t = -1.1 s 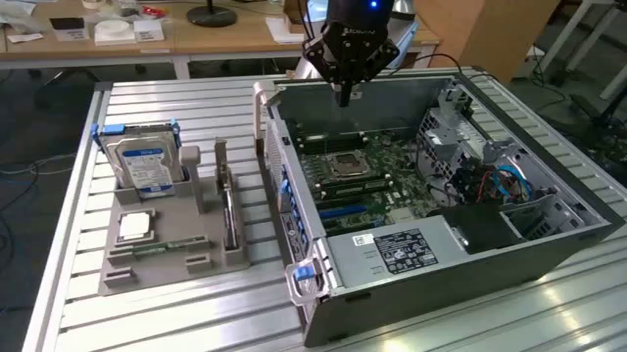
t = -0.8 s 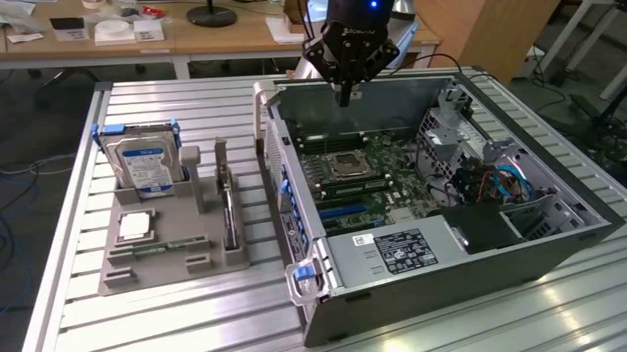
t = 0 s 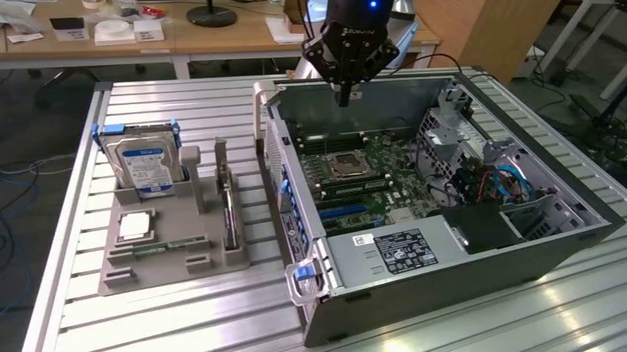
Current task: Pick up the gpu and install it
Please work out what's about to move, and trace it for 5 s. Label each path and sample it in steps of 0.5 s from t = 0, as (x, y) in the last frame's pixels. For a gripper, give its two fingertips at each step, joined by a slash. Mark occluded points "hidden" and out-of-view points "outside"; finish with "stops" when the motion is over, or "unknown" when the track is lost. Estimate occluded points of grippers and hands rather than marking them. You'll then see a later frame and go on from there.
gripper: (340, 103)/(340, 103) (338, 103)/(337, 103) (333, 104)/(333, 104) (328, 104)/(328, 104) (324, 104)/(324, 104) (320, 104)/(319, 104) (314, 104)/(313, 104) (308, 103)/(307, 103) (299, 103)/(299, 103) (289, 103)/(289, 103) (279, 103)/(279, 103)

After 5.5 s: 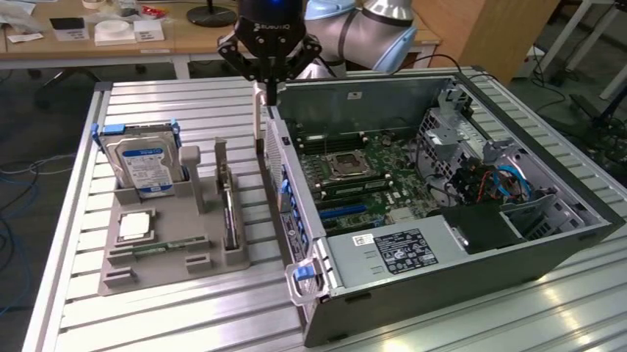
gripper: (271, 103)/(270, 103) (262, 103)/(261, 103) (252, 104)/(251, 104) (242, 105)/(241, 105) (232, 107)/(232, 107) (223, 108)/(223, 108) (219, 108)/(218, 108) (215, 109)/(215, 109) (214, 109)/(214, 109) (214, 113)/(213, 113) (214, 118)/(213, 118)

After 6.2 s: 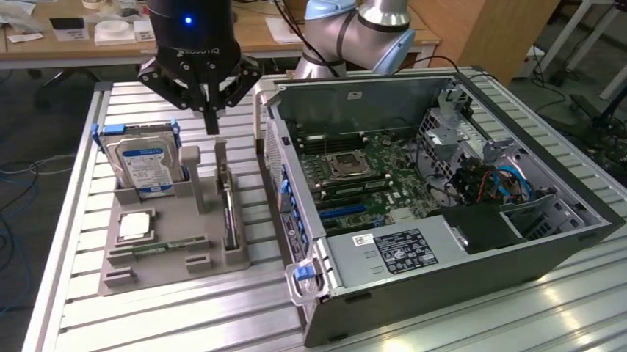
gripper: (213, 131)/(213, 131) (213, 135)/(213, 136) (213, 138)/(213, 138) (212, 138)/(212, 138) (212, 138)/(211, 138) (212, 138)/(211, 138) (215, 138)/(209, 138) (222, 137)/(201, 139) (227, 136)/(196, 138) (227, 139)/(196, 141) (228, 143)/(197, 145)

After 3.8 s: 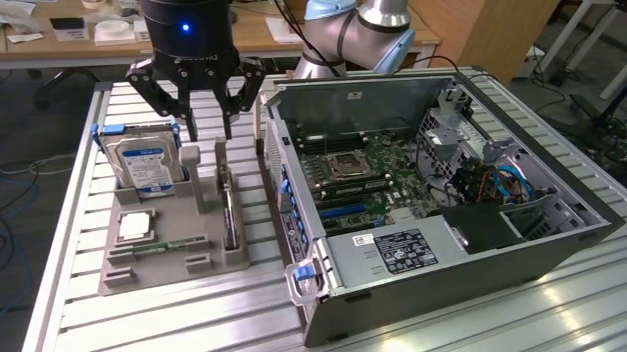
gripper: (227, 136)/(196, 138) (227, 137)/(196, 139) (228, 141)/(197, 144) (228, 145)/(198, 147) (229, 147)/(199, 149) (229, 147)/(199, 149) (229, 150)/(199, 152) (230, 154)/(200, 156) (230, 157)/(201, 159) (231, 159)/(202, 162) (231, 163)/(203, 165)

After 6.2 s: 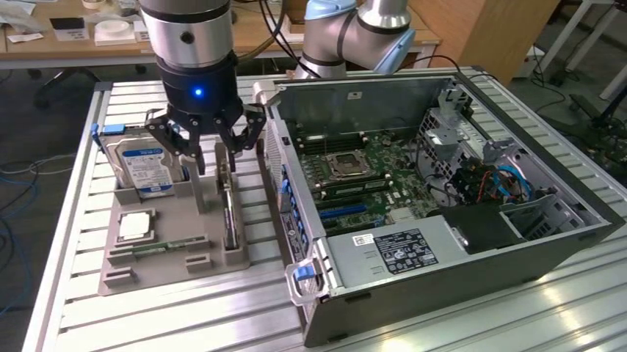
gripper: (232, 169)/(204, 171) (232, 170)/(204, 173) (233, 173)/(205, 176) (234, 175)/(207, 177) (235, 176)/(208, 179) (236, 180)/(209, 182) (236, 182)/(210, 185) (237, 185)/(210, 188) (237, 188)/(211, 190) (238, 190)/(212, 193) (238, 193)/(213, 196)

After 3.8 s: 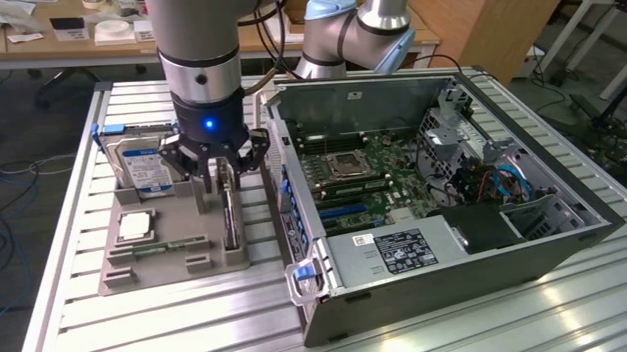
gripper: (237, 187)/(211, 189) (238, 189)/(212, 192) (238, 192)/(212, 195) (238, 194)/(213, 197) (238, 196)/(213, 198) (238, 196)/(213, 198) (239, 199)/(214, 201) (239, 201)/(214, 203) stops

